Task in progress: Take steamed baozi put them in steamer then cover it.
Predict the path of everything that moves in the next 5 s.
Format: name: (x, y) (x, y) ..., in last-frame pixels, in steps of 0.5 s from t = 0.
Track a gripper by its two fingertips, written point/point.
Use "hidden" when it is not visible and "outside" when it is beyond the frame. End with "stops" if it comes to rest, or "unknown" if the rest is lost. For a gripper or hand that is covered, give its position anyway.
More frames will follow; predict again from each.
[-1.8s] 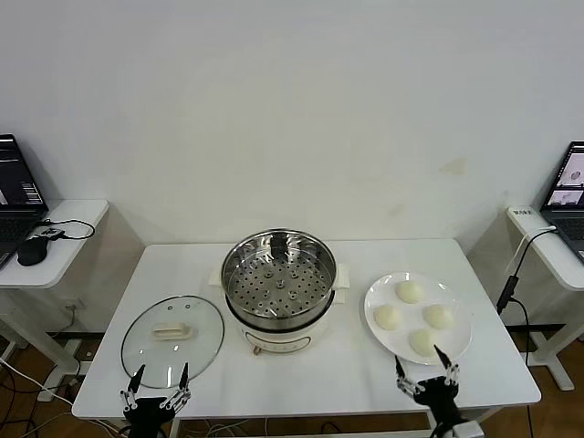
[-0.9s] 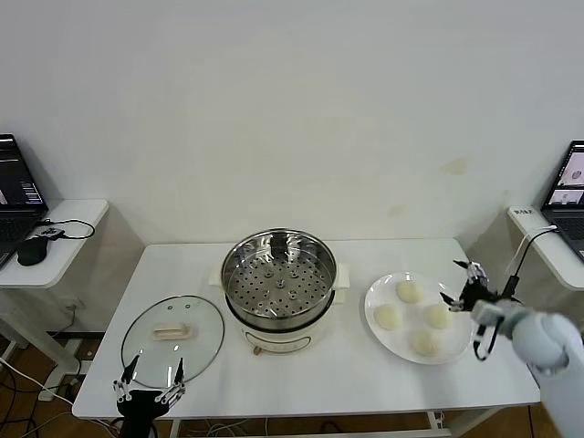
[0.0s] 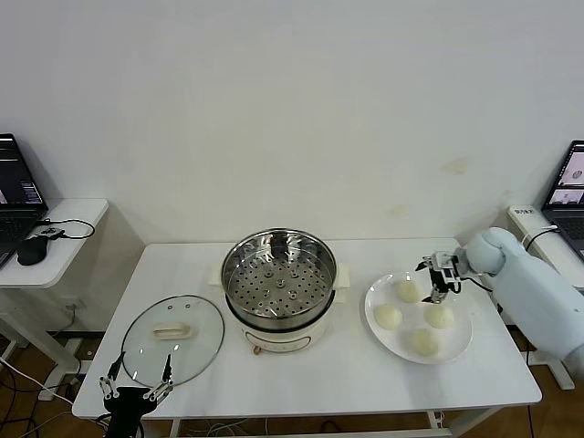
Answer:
white baozi: (410, 291) (410, 291) (410, 291) (411, 279) (412, 266) (360, 224) (302, 229) (276, 245) (276, 253) stops
robot's left gripper: (124, 354)/(169, 356) (122, 353)/(166, 356) (122, 353)/(167, 356) (121, 354)/(166, 357) (127, 351)/(170, 354) (124, 345)/(167, 349) (121, 344)/(165, 346) (120, 344)/(163, 346) (121, 344)/(164, 346) (121, 345)/(164, 346) (116, 343)/(161, 346)
robot's right gripper: (415, 274)/(422, 303) (409, 277)/(416, 303) (405, 281)/(411, 301) (410, 277)/(415, 295) (392, 231)/(399, 251) (322, 210)/(332, 231) (278, 230)/(293, 247) (267, 246)/(285, 258) (265, 244)/(291, 258) (274, 217)/(297, 242) (344, 226)/(359, 258)

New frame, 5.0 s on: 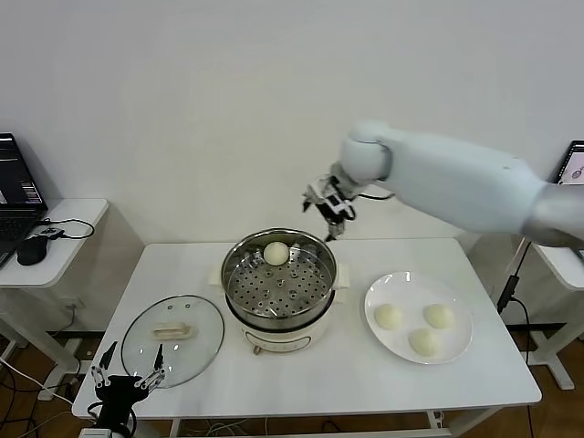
white baozi: (388, 317) (388, 317) (388, 317) (388, 317) (388, 317) (380, 284) (372, 251) (315, 245) (271, 259) (251, 269) (247, 272)
robot's left gripper: (116, 343)/(161, 346) (113, 342)/(158, 344) (107, 345)/(152, 346) (105, 346)/(150, 347) (104, 347)/(149, 347) (106, 344)/(151, 345) (110, 338)/(155, 339) stops
robot's right gripper: (344, 226)/(359, 258) (393, 267)/(404, 299) (397, 293)/(407, 324) (388, 301)/(397, 331) (385, 306)/(392, 329) (389, 287)/(396, 310) (357, 230)/(363, 255) (295, 239)/(299, 264) (264, 255)/(265, 280) (252, 261)/(251, 285) (265, 250)/(268, 281)

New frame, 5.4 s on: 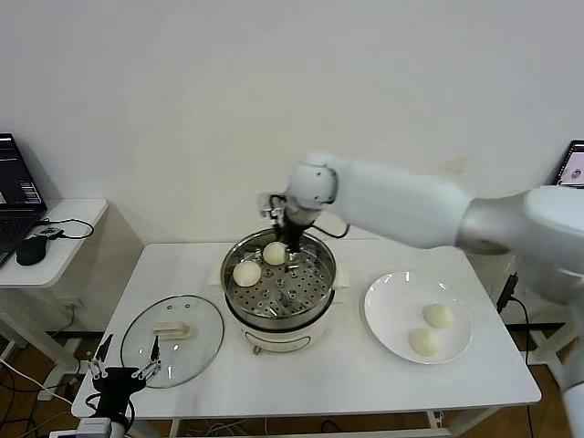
white baozi: (424, 342) (424, 342) (424, 342) (424, 342) (424, 342) (424, 341) (414, 316) (396, 271) (349, 251) (299, 268) (277, 289)
robot's left gripper: (112, 336)/(157, 337) (117, 340)/(161, 342) (121, 345)/(164, 348) (117, 349)/(161, 351) (114, 349)/(158, 351) (114, 350)/(158, 351) (114, 348)/(158, 349) (116, 344)/(160, 346) (105, 346)/(150, 347) (95, 348)/(141, 348) (93, 349)/(139, 348)
robot's right gripper: (306, 240)/(315, 272) (388, 272)/(400, 305) (432, 308)/(444, 342) (436, 325)/(447, 358) (427, 327)/(436, 358) (425, 330)/(433, 355) (427, 312)/(433, 336) (402, 252)/(406, 276) (329, 236)/(338, 260) (287, 267)/(301, 288) (266, 283)/(286, 301)

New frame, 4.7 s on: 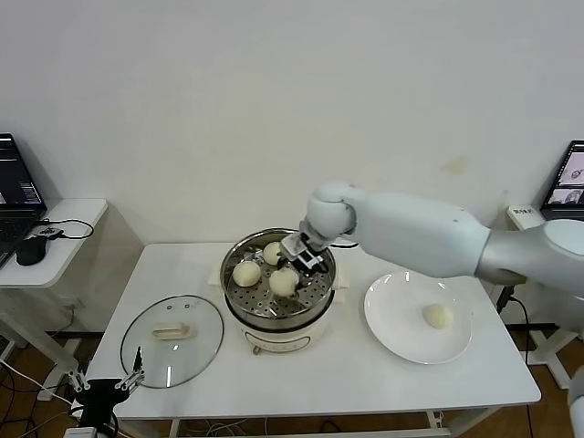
white baozi: (284, 282) (272, 296) stops
white baozi: (439, 316) (439, 316) (439, 316) (439, 316) (439, 316) (439, 316) (439, 316) (438, 315) (433, 301) (407, 266) (343, 237)
robot's right gripper: (274, 275)/(291, 294) (265, 288)/(287, 304) (268, 265)/(295, 288) (324, 236)/(340, 267) (406, 264)/(417, 296) (439, 290)/(448, 322) (440, 299)/(448, 329) (437, 305)/(443, 329) (435, 299)/(440, 319) (400, 247)/(404, 268) (326, 229)/(328, 251)

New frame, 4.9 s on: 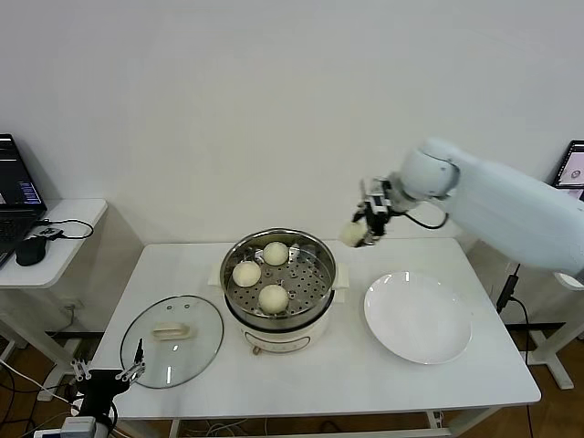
white baozi: (354, 234) (297, 253) (300, 268) (301, 274) stops
robot's left gripper: (95, 339)/(140, 340) (91, 337)/(137, 338) (91, 336)/(137, 337) (92, 336)/(137, 336) (94, 336)/(139, 337) (101, 335)/(146, 336) (105, 325)/(144, 338) (141, 323)/(158, 344) (158, 310)/(169, 332) (164, 299)/(173, 320) (165, 308)/(169, 317)
robot's right gripper: (341, 226)/(344, 249) (299, 248)/(300, 270) (304, 261)/(304, 282) (307, 248)/(305, 279) (309, 224)/(298, 255) (339, 211)/(313, 235) (427, 250)/(391, 260) (503, 299)/(460, 299) (527, 325)/(482, 321) (527, 335)/(483, 331) (522, 337)/(478, 333)

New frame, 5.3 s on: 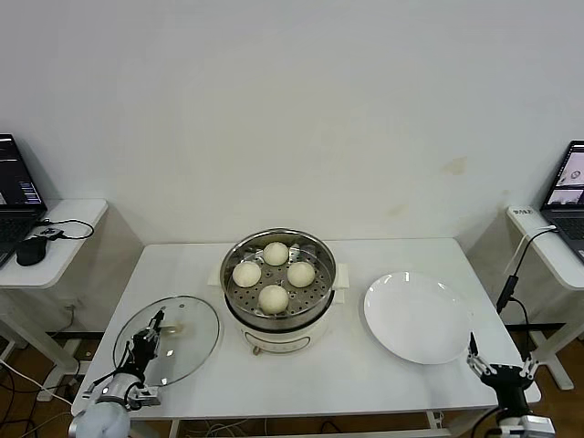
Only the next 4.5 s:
glass lid with cream handle: (167, 340) (136, 318) (139, 294) (190, 280) (239, 273) (271, 267) (277, 272) stops
robot's left gripper: (161, 311)/(162, 313) (135, 294)/(137, 296) (116, 255)/(118, 258) (184, 245)/(185, 247) (237, 234)/(238, 237) (267, 231)/(267, 234) (271, 235)/(271, 238) (273, 238)/(274, 241) (275, 239)/(275, 242) (267, 235)/(272, 254)
robot's right gripper: (514, 336)/(471, 332) (494, 332)/(452, 330) (473, 335)/(432, 336) (457, 336)/(417, 339) (444, 340)/(405, 345) (440, 344)/(402, 350) (437, 345)/(400, 351) (432, 347)/(395, 354) (429, 347)/(392, 354) (427, 348)/(390, 355)

